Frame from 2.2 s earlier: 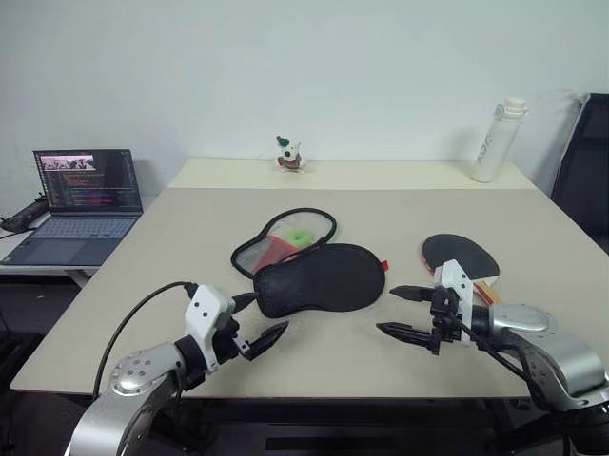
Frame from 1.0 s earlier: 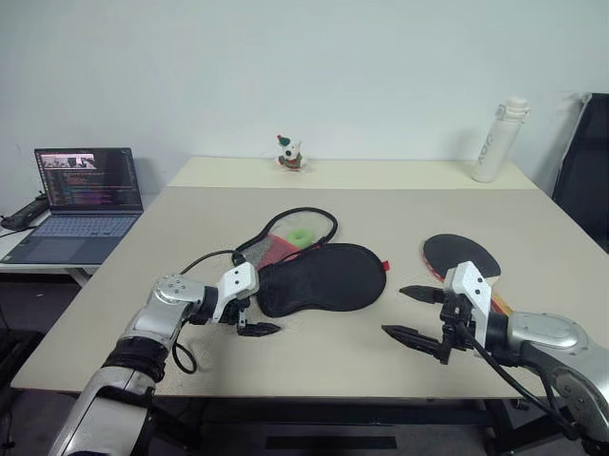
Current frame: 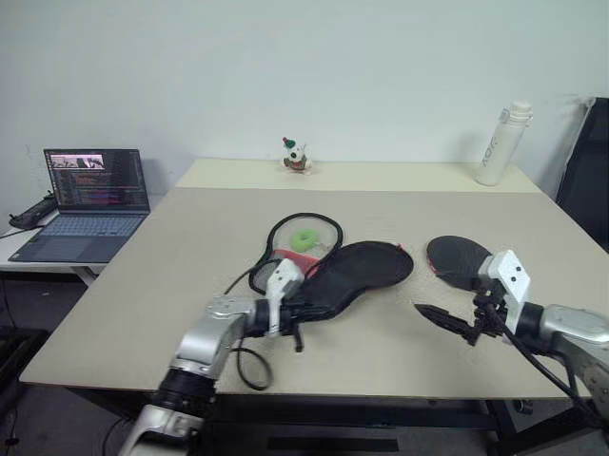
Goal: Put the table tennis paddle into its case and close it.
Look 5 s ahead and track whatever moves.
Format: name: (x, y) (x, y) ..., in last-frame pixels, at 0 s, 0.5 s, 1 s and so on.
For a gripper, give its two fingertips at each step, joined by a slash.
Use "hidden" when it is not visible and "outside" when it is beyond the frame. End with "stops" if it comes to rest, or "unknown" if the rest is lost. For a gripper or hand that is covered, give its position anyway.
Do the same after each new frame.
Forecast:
black and red paddle case: (326, 265) (341, 262) (346, 261) (345, 261) (342, 262) (349, 263) (361, 265) stops
table tennis paddle: (468, 268) (465, 267) (463, 266) (462, 266) (460, 265) (458, 264) (458, 264) (458, 264) (457, 264) (459, 263) (469, 237)
green ring zipper pull: (304, 239) (307, 241) (308, 242) (307, 242) (305, 242) (308, 243) (317, 244) stops
left gripper: (326, 304)/(332, 310) (366, 292)/(370, 298) (352, 282)/(360, 293) (306, 270)/(317, 282) (281, 264)/(293, 276) (286, 267)/(297, 277) (291, 269)/(303, 281) (302, 263)/(312, 279) (316, 255)/(324, 275) (315, 259)/(324, 278) (310, 264)/(318, 282)
right gripper: (442, 273)/(414, 305) (446, 269)/(419, 296) (434, 263)/(409, 280) (401, 271)/(388, 281) (381, 281)/(376, 288) (400, 281)/(396, 287) (422, 270)/(415, 279) (450, 265)/(431, 278) (493, 273)/(466, 284) (482, 283)/(466, 290) (481, 260)/(474, 264)

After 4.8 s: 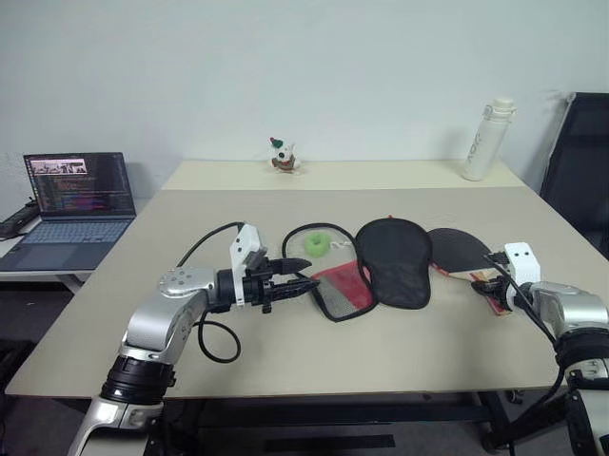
black and red paddle case: (360, 267) (352, 265) (358, 265) (355, 265) (355, 265) (356, 265) (357, 265) (362, 263) (399, 259) (392, 257) (393, 258)
table tennis paddle: (462, 261) (480, 200) (392, 222) (391, 246) (393, 247) (394, 248) (395, 250) (398, 249) (401, 249) (394, 248) (395, 249)
left gripper: (312, 263)/(321, 282) (306, 264)/(315, 282) (308, 265)/(316, 284) (308, 267)/(316, 286) (308, 270)/(316, 287) (299, 271)/(304, 283) (287, 273)/(289, 278) (315, 274)/(317, 277) (404, 220)/(407, 223) (346, 240)/(348, 243) (308, 249)/(309, 252)
right gripper: (478, 281)/(471, 285) (486, 229)/(480, 233) (400, 250)/(395, 254) (397, 269)/(392, 273) (399, 270)/(394, 274) (400, 260)/(388, 270) (399, 247)/(379, 265) (412, 269)/(398, 291) (462, 251)/(438, 272) (455, 252)/(427, 259) (425, 267)/(408, 269)

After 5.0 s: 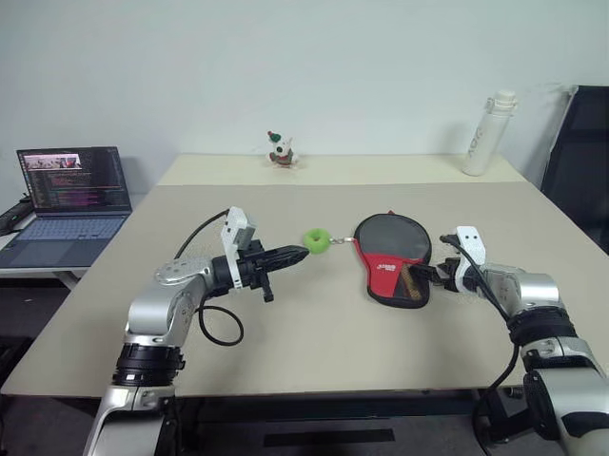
black and red paddle case: (393, 258) (380, 258) (363, 282) (342, 312) (330, 330) stops
table tennis paddle: (395, 249) (382, 250) (364, 270) (344, 295) (332, 311) stops
green ring zipper pull: (317, 240) (304, 242) (296, 252) (286, 264) (280, 272) (282, 271) (284, 271) (288, 270) (287, 270) (292, 266) (300, 240)
left gripper: (308, 249)/(309, 252) (307, 250)/(309, 253) (302, 271)/(304, 275) (298, 297)/(299, 301) (296, 306)/(297, 310) (285, 284)/(286, 287) (267, 261)/(273, 265) (265, 257)/(284, 266) (280, 263)/(299, 271) (295, 264)/(298, 267) (301, 242)/(304, 245)
right gripper: (425, 267)/(408, 269) (397, 267)/(393, 271) (381, 292)/(378, 296) (362, 323)/(359, 328) (351, 337)/(346, 344) (359, 315)/(344, 328) (341, 295)/(319, 312) (329, 298)/(305, 313) (330, 295)/(305, 310) (330, 292)/(305, 307) (324, 300)/(304, 320)

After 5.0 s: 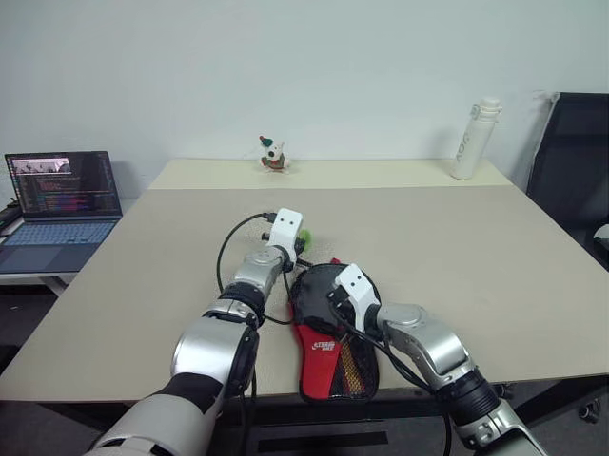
green ring zipper pull: (300, 240) (344, 241) (379, 243) (391, 255) (382, 265) (384, 265) (385, 265) (386, 264) (383, 263) (381, 263) (395, 275)
left gripper: (301, 242)/(304, 245) (343, 243)/(346, 246) (379, 244)/(383, 247) (392, 254)/(396, 256) (382, 240)/(397, 255) (323, 231)/(336, 238) (332, 250)/(343, 261) (341, 270)/(351, 284) (345, 278)/(354, 294) (346, 279)/(356, 295) (351, 280)/(361, 297)
right gripper: (324, 300)/(304, 320) (325, 302)/(304, 322) (328, 305)/(307, 324) (325, 306)/(304, 326) (312, 306)/(290, 327) (326, 289)/(304, 311) (357, 279)/(337, 298) (388, 270)/(371, 286) (395, 263)/(381, 275) (385, 262)/(379, 267) (399, 274)/(395, 280)

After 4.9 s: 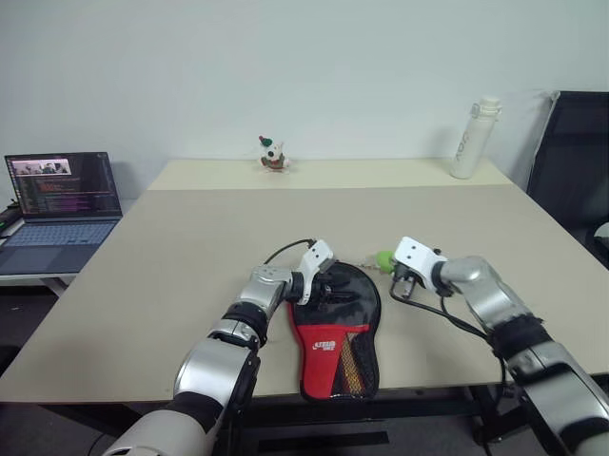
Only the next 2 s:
green ring zipper pull: (391, 261) (411, 328) (420, 382) (412, 416) (396, 441)
right gripper: (395, 260)/(391, 265) (414, 330)/(409, 338) (426, 385)/(421, 397) (420, 412)/(421, 431) (412, 439)/(424, 454)

